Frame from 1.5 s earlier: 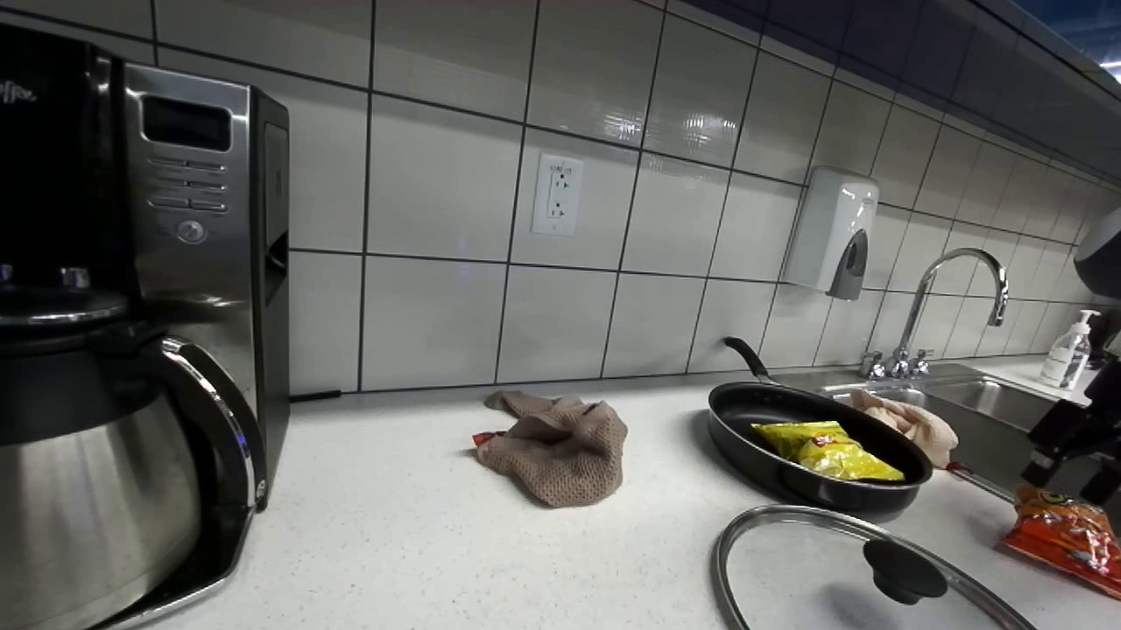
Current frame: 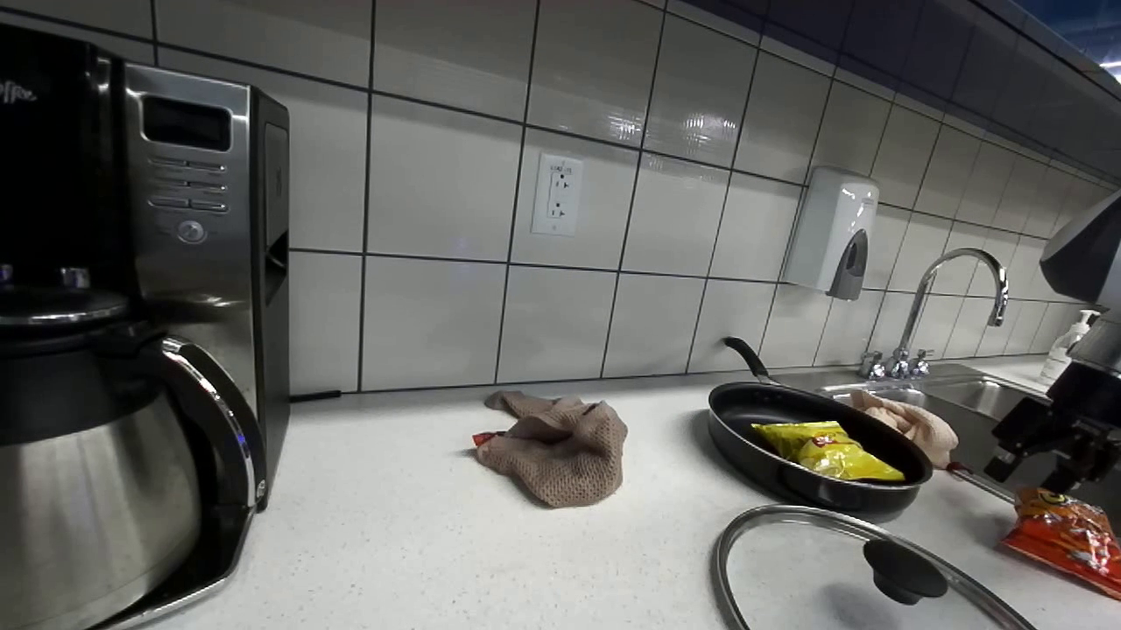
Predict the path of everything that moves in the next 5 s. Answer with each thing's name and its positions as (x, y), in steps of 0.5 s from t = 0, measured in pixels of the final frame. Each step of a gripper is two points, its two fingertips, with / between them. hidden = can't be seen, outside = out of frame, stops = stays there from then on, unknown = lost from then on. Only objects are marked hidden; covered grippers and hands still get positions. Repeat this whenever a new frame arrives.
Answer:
orange snack bag: (1065, 539) (1068, 540) (1071, 542) (1073, 542) (1069, 535) (1069, 504) (1048, 462) (992, 425) (932, 414) (873, 402) (830, 396)
gripper: (1043, 499)/(998, 482) (1047, 503)/(1009, 489) (1053, 509)/(1022, 498) (1038, 511)/(1028, 508) (1034, 507)/(1034, 507) (1036, 476)/(1036, 476) (1017, 434)/(1017, 434) (968, 394)/(968, 393) (916, 375)/(916, 374) (858, 372)/(858, 372) (805, 375)/(805, 374)

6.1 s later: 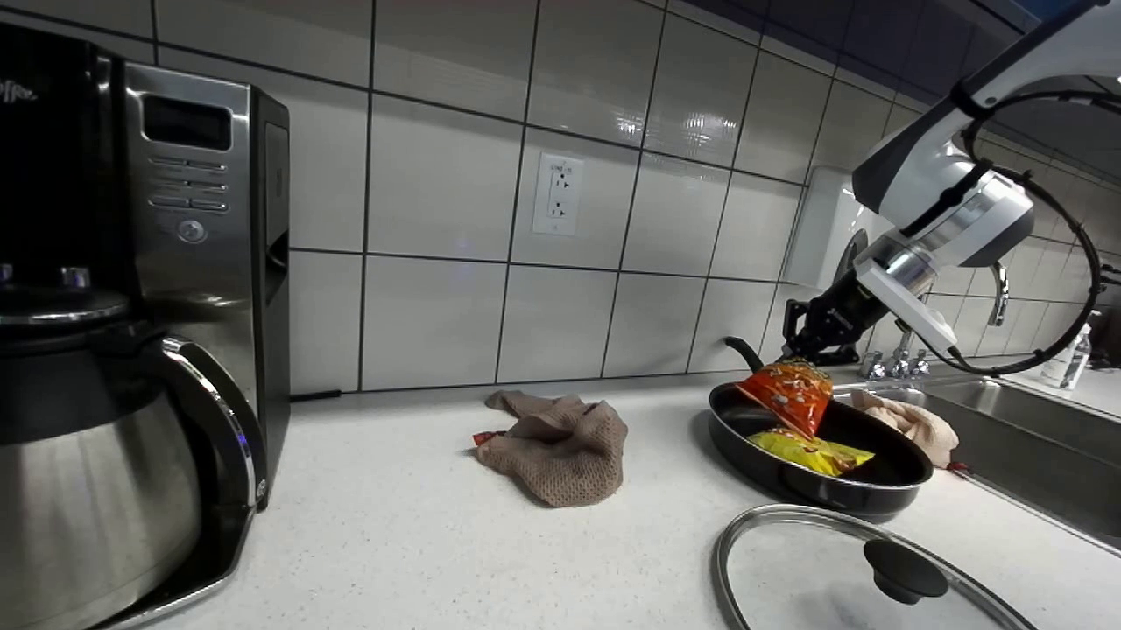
orange snack bag: (788, 396) (813, 399) (816, 404) (815, 414) (813, 423) stops
gripper: (778, 373)/(778, 372) (803, 376)/(803, 376) (806, 383)/(805, 382) (823, 392)/(797, 372) (846, 387)/(802, 354) (875, 380)/(830, 352) (911, 399)/(864, 377) (920, 424)/(876, 408) (923, 429)/(882, 415) (910, 432)/(871, 420) (879, 459)/(858, 456)

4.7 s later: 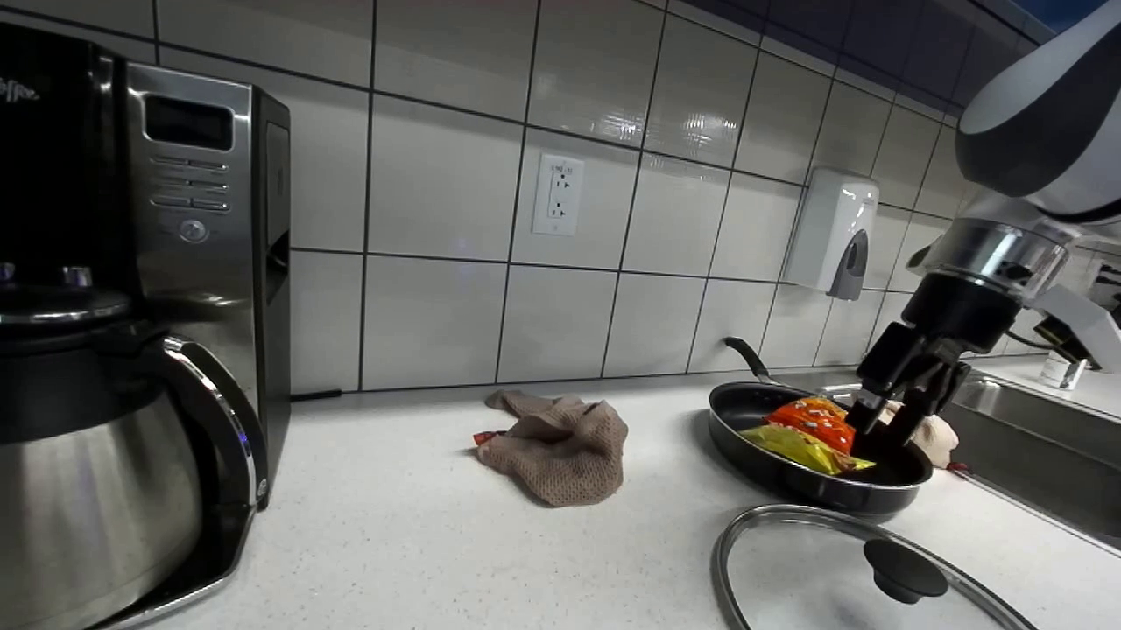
glass lid with black knob: (881, 604) (881, 604) (881, 604) (881, 604) (881, 604) (881, 604) (881, 604) (885, 603) (882, 595) (868, 571) (855, 545)
gripper: (891, 438)/(859, 430) (890, 486)/(880, 494) (920, 518)/(917, 551) (907, 525)/(900, 563) (890, 531)/(887, 576) (893, 541)/(891, 596) (894, 540)/(890, 599) (891, 554)/(887, 594) (882, 534)/(875, 572) (849, 503)/(843, 535) (837, 470)/(829, 498)

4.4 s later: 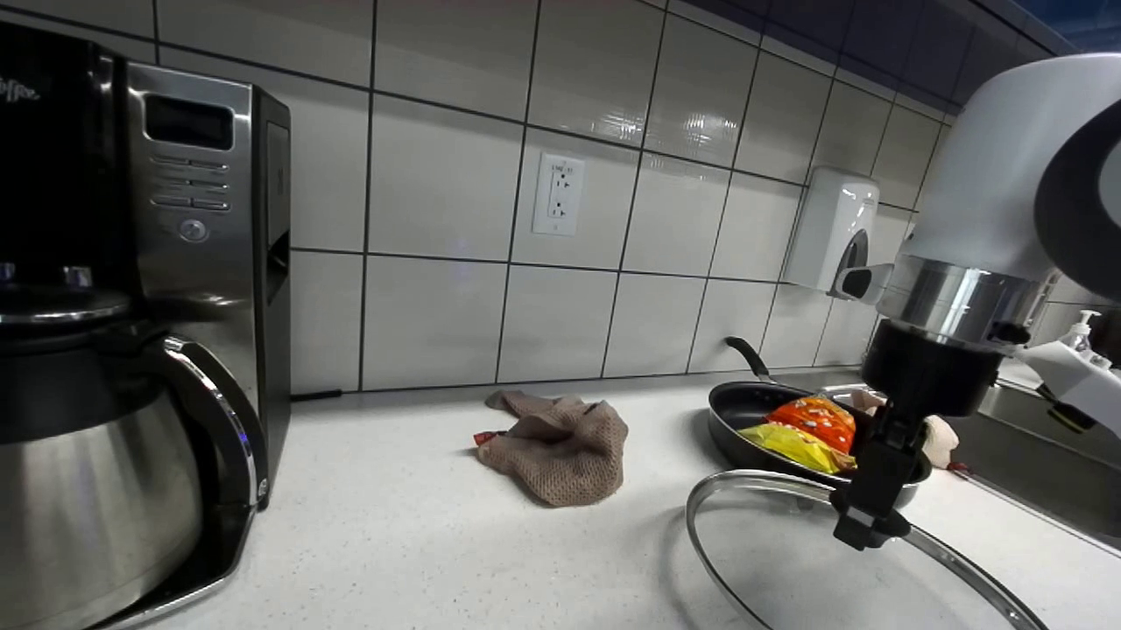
glass lid with black knob: (871, 576) (857, 553) (848, 504) (862, 459) (877, 429) (864, 420) (843, 416) (827, 416) stops
gripper: (855, 506)/(848, 538) (837, 480)/(831, 509) (836, 429)/(825, 452) (856, 397)/(841, 413) (883, 377)/(864, 389) (873, 374)/(851, 383) (852, 371)/(828, 379) (831, 376)/(806, 382) (830, 375)/(805, 380) (832, 377)/(806, 381) (835, 383)/(808, 388)

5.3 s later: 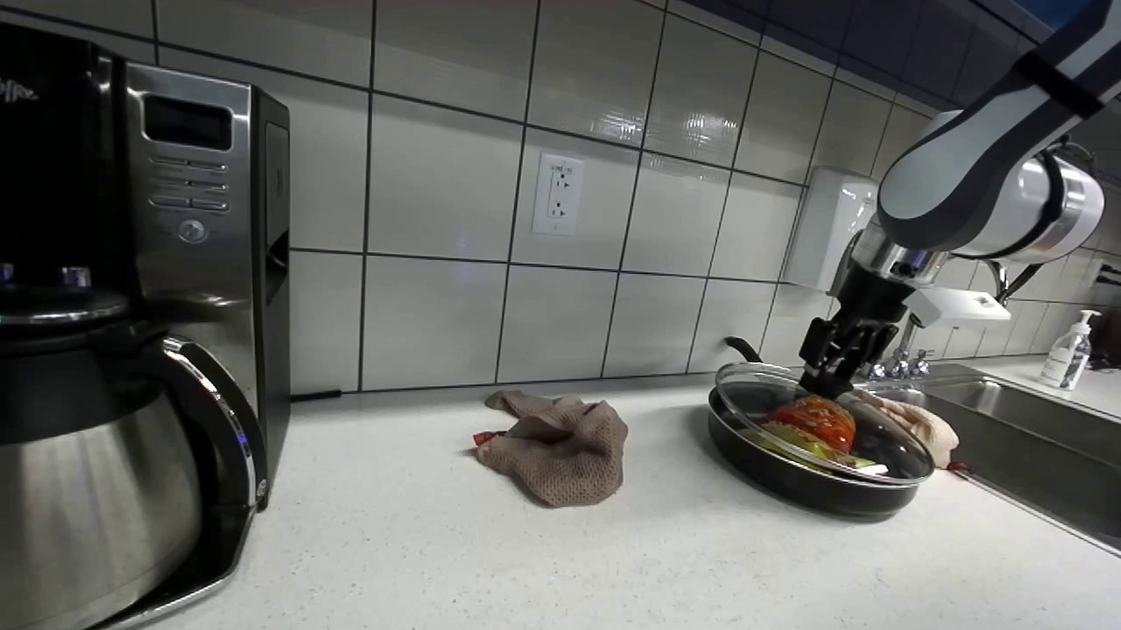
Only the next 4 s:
gripper: (835, 385)/(809, 389) (838, 373)/(802, 378) (837, 363)/(798, 368) (814, 354)/(775, 358) (823, 355)/(781, 359) (880, 383)/(834, 389) (931, 407)/(881, 410) (969, 437)/(914, 433) (996, 460)/(939, 455)

